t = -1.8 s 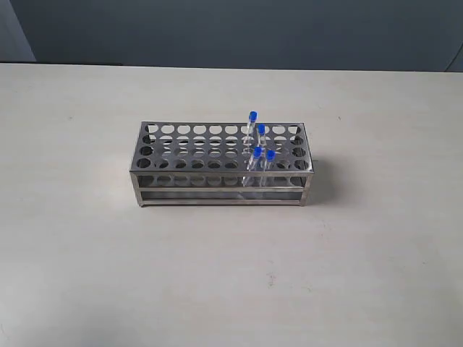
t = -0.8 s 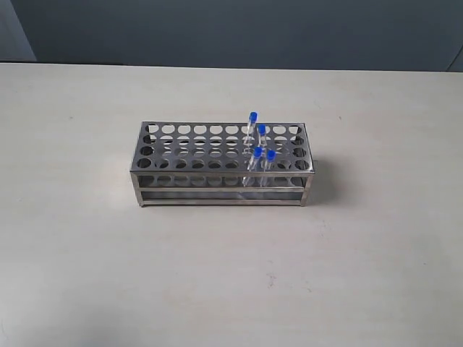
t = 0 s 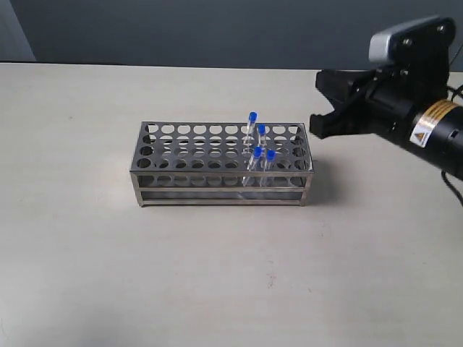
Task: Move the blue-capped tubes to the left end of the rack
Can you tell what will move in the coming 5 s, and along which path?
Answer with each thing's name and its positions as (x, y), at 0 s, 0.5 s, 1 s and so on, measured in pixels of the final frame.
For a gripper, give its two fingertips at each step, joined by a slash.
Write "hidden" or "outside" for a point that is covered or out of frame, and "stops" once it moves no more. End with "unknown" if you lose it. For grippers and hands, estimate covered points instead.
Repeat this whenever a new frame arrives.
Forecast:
blue-capped clear tube: (266, 169) (266, 169) (266, 169) (266, 169) (267, 167) (271, 146) (208, 45) (152, 74) (154, 105) (156, 135) (156, 135)
robot's right gripper: (321, 76)/(321, 76) (269, 160)/(294, 137) (265, 147)/(291, 123) (260, 163)/(283, 141) (264, 157)/(272, 149) (267, 136)/(274, 129) (207, 26)/(215, 17) (141, 63)/(148, 56) (140, 90)/(147, 84) (138, 122)/(156, 104) (211, 129)/(234, 106)

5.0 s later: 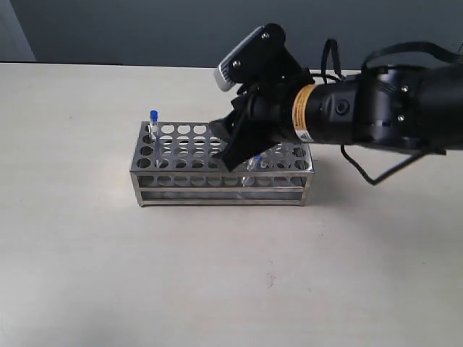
blue-capped clear tube: (251, 167) (251, 167) (251, 167) (250, 159) (227, 109) (180, 91) (155, 93) (150, 110) (150, 142) (151, 146) (151, 146)
robot's right gripper: (211, 129)/(234, 106) (243, 136)/(271, 118) (252, 150)/(279, 136) (242, 150)/(253, 145) (221, 84)/(230, 80) (153, 73)/(161, 67) (138, 80)/(145, 75) (128, 97)/(135, 92) (114, 128)/(134, 107) (215, 56)/(242, 33) (248, 125)/(275, 106)

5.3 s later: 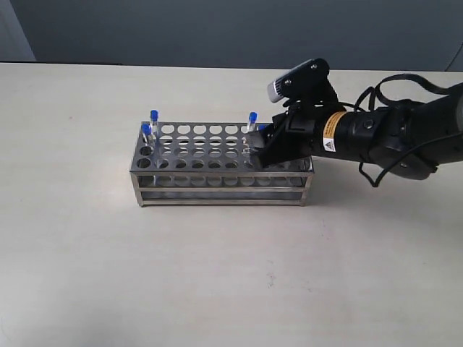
blue-capped clear tube: (261, 146) (268, 124) (245, 90) (176, 94) (147, 121) (147, 130) (148, 123) (148, 112) (148, 123) (151, 125) (154, 123)
robot's right gripper: (248, 138)/(274, 121) (258, 132)/(265, 128) (256, 47)/(265, 42) (143, 83)/(151, 75) (134, 109)/(141, 102) (127, 119)/(134, 112) (134, 117)/(140, 109) (139, 120)/(145, 112) (130, 117)/(137, 110) (134, 123)/(141, 116) (146, 112)/(153, 106)

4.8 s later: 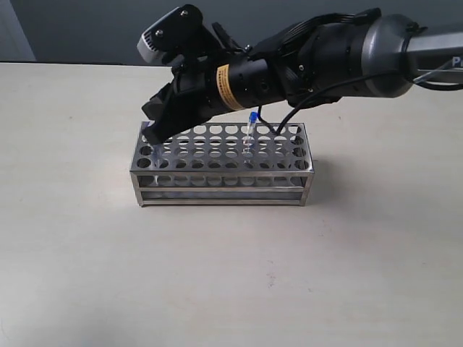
blue-capped clear tube: (154, 121) (153, 126) (155, 134) (154, 135) (147, 125) (169, 107) (234, 81) (208, 116) (169, 130) (160, 138) (156, 140)
robot's right gripper: (145, 111)/(152, 104) (142, 116)/(149, 109) (145, 126)/(151, 120) (141, 124)/(148, 118) (140, 131)/(146, 124) (139, 106)/(145, 100) (238, 65)/(245, 59) (208, 98)/(213, 93) (153, 118)/(159, 111) (157, 132)/(162, 126) (151, 137)/(156, 131)

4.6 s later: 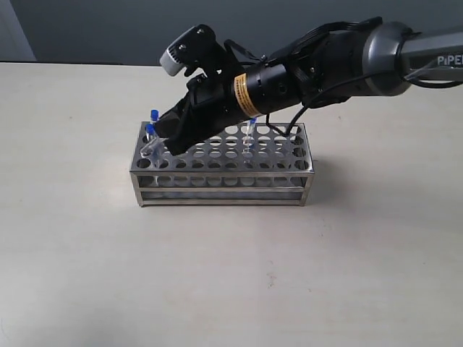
blue-capped clear tube: (159, 140) (155, 140) (150, 141) (147, 147) (145, 152) (145, 157) (148, 159) stops
blue-capped clear tube: (250, 133) (250, 133) (250, 133) (250, 133) (250, 133) (250, 133) (250, 133) (250, 133) (246, 125) (236, 104) (163, 127)
robot's right gripper: (156, 130)/(161, 124) (149, 133)/(155, 127) (137, 143)/(142, 137) (122, 146)/(127, 139) (125, 154)/(130, 147) (115, 163)/(127, 146) (119, 76)/(135, 58) (236, 93)/(256, 83) (239, 131)/(263, 118) (243, 101)/(250, 97) (143, 114)/(150, 105)

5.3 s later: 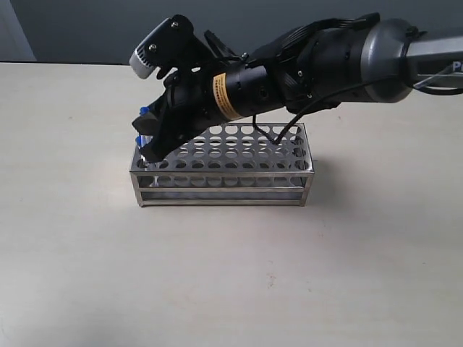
blue-capped clear tube: (145, 137) (144, 150) (144, 166) stops
robot's right gripper: (134, 128)/(140, 120) (133, 144)/(139, 136) (132, 168)/(143, 154) (136, 101)/(158, 79) (393, 46)/(393, 46) (456, 92)/(456, 92) outside outside outside stops

